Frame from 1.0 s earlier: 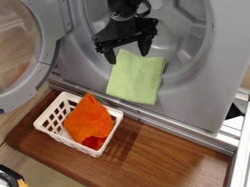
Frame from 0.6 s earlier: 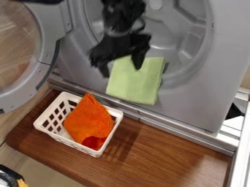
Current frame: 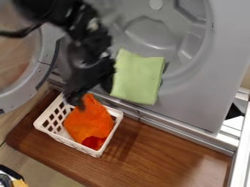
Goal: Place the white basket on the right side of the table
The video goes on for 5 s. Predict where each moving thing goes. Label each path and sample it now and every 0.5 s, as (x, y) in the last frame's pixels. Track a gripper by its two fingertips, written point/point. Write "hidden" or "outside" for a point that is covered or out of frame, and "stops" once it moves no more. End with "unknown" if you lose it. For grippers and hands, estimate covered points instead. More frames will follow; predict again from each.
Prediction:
white plastic basket: (79, 124) (79, 124) (79, 124) (79, 124) (81, 122) (84, 124) (92, 124) (111, 126) (142, 138) (167, 152) (180, 159)
orange cloth: (89, 122) (89, 122) (89, 122) (90, 122) (92, 121) (95, 122) (103, 121) (118, 126) (146, 142) (173, 159) (185, 170)
green cloth: (136, 77) (136, 77) (136, 77) (136, 77) (136, 77) (136, 77) (136, 77) (136, 77) (145, 92) (167, 122) (187, 134)
black robot gripper: (82, 110)/(109, 93) (68, 131)/(92, 113) (61, 146)/(85, 128) (60, 155)/(80, 139) (65, 148)/(76, 138) (68, 143)/(76, 135) (71, 136)/(80, 128) (84, 134)/(93, 129) (111, 141)/(120, 139) (138, 150)/(147, 150) (150, 158)/(159, 159)

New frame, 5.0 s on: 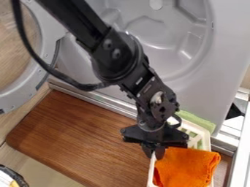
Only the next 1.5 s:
white plastic basket: (180, 159) (171, 155) (161, 154) (155, 155)
orange cloth: (185, 170) (176, 167) (165, 165) (160, 165)
black robot gripper: (150, 158)/(159, 159) (141, 153)/(155, 154) (130, 143)/(159, 143) (125, 134)/(159, 133)

